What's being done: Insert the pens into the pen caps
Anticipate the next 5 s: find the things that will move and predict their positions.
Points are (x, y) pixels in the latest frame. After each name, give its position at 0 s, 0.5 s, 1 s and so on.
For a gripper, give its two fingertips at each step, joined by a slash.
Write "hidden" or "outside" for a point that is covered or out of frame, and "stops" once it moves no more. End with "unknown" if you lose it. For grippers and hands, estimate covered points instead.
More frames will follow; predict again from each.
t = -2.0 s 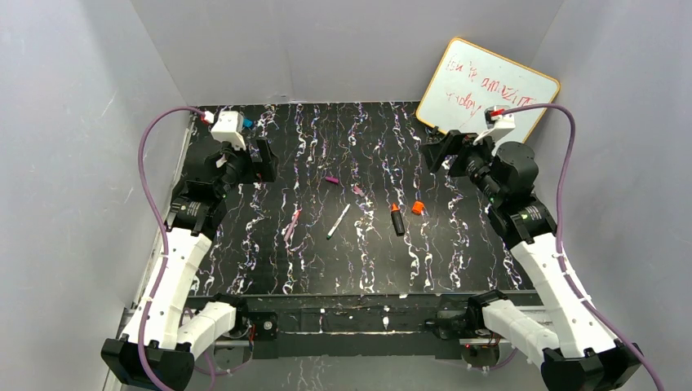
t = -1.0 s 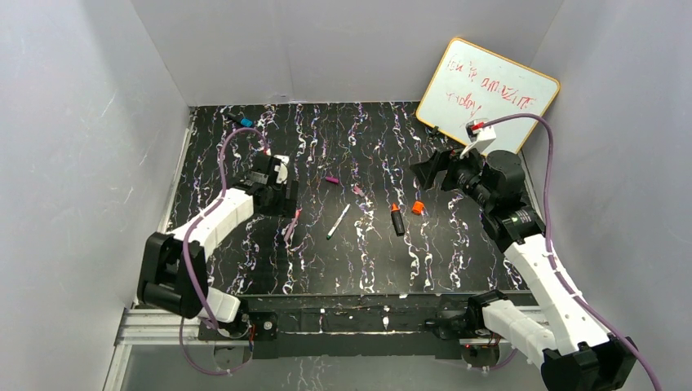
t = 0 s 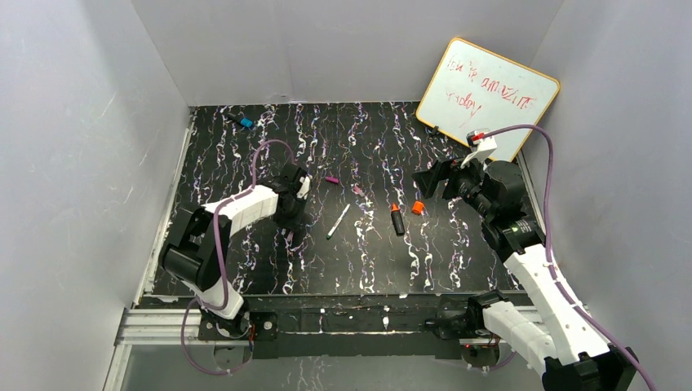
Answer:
pink pen: (292, 225) (307, 215) (317, 206) (317, 205) (317, 205) (317, 206) (317, 208) (319, 211) (319, 194) (324, 176) (322, 175)
robot's left gripper: (293, 230)/(295, 230) (314, 211)/(315, 211) (304, 196)/(327, 200) (251, 191)/(278, 189) (254, 213)/(281, 212) (257, 214)/(284, 213) (260, 214)/(286, 213) (261, 214)/(287, 213) (285, 209)/(308, 207) (309, 196)/(323, 194) (318, 203)/(332, 203)
robot's right gripper: (414, 172)/(441, 167) (410, 168)/(436, 168) (374, 148)/(397, 162) (317, 174)/(336, 184) (311, 182)/(323, 187) (319, 196)/(328, 199) (317, 199)/(322, 200) (320, 206)/(324, 207) (318, 181)/(321, 181) (325, 160)/(328, 161) (319, 168)/(321, 168)

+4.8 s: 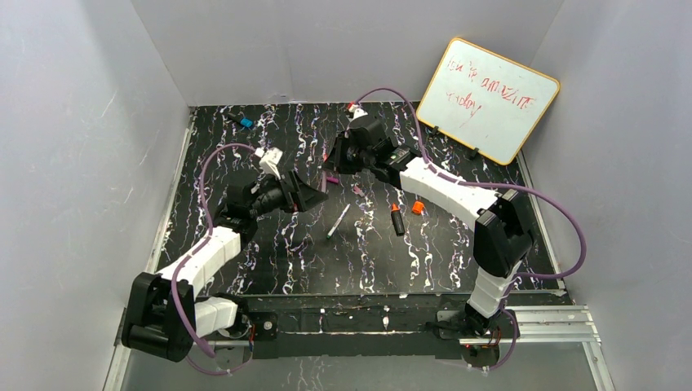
pink pen: (324, 174) (316, 176) (309, 178) (307, 180) (305, 181) (302, 188) (299, 197) stops
robot's left gripper: (314, 197)/(327, 196) (317, 205)/(331, 205) (316, 201)/(324, 200) (319, 199)/(323, 199) (320, 197)/(320, 197) (316, 203)/(317, 203) (308, 217)/(309, 217) (305, 215)/(306, 215) stops
robot's right gripper: (324, 165)/(326, 165) (313, 172)/(316, 172) (308, 174)/(311, 175) (305, 178)/(308, 178) (303, 180)/(306, 180) (319, 159)/(345, 160) (353, 151)/(366, 168) (357, 179)/(357, 187) (360, 184)/(360, 196) (358, 174)/(358, 186) (357, 181)/(358, 190)

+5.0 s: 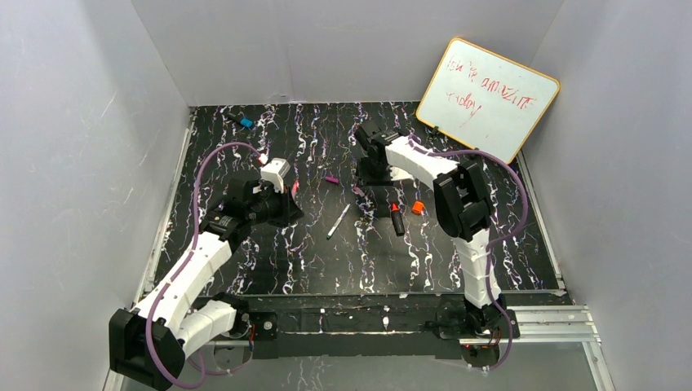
pink pen: (293, 197) (299, 201) (303, 206) (303, 207) (304, 208) (303, 208) (300, 208) (297, 206) (287, 199) stops
translucent pink pen cap: (358, 191) hidden hidden hidden hidden (351, 197) (345, 203) stops
robot's left gripper: (302, 213)/(304, 213) (306, 219)/(307, 219) (308, 224)/(309, 225) (308, 226)/(309, 226) (308, 227)/(309, 227) (306, 227)/(308, 227) (303, 226)/(304, 226) (299, 222)/(300, 222) (292, 215)/(293, 215) stops
robot's right gripper: (358, 176)/(358, 187) (354, 195)/(355, 203) (359, 190)/(361, 198) (365, 178)/(366, 187) (362, 178)/(364, 188) (360, 182)/(361, 192) (366, 173)/(367, 183) (357, 161)/(367, 171) (346, 182)/(357, 186) (348, 205)/(359, 208) (336, 183)/(347, 187)

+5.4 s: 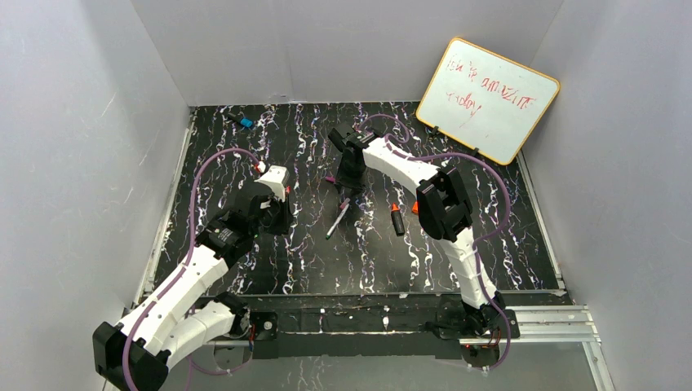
pink pen: (287, 200) (287, 200) (287, 200) (287, 200) (287, 200) (294, 200) (309, 201) (317, 199) (317, 195) stops
translucent pink pen cap: (345, 203) (345, 203) (345, 203) (344, 204) (343, 205) (344, 184) (348, 138) (338, 140) (327, 163) stops
robot's left gripper: (292, 217)/(294, 217) (292, 217)/(293, 217) (291, 217)/(293, 217) (291, 217)/(293, 217) (291, 218)/(293, 218) (295, 220)/(297, 220) (322, 220)/(323, 220) (331, 213)/(331, 213) (333, 210)/(333, 211) (335, 210)/(336, 211) (337, 207)/(338, 208)
robot's right gripper: (340, 191)/(351, 195) (342, 193)/(352, 196) (345, 196)/(354, 198) (345, 197)/(352, 199) (344, 199)/(347, 200) (350, 185)/(353, 186) (350, 124)/(353, 124) (333, 144)/(336, 144) (327, 149)/(330, 148) stops

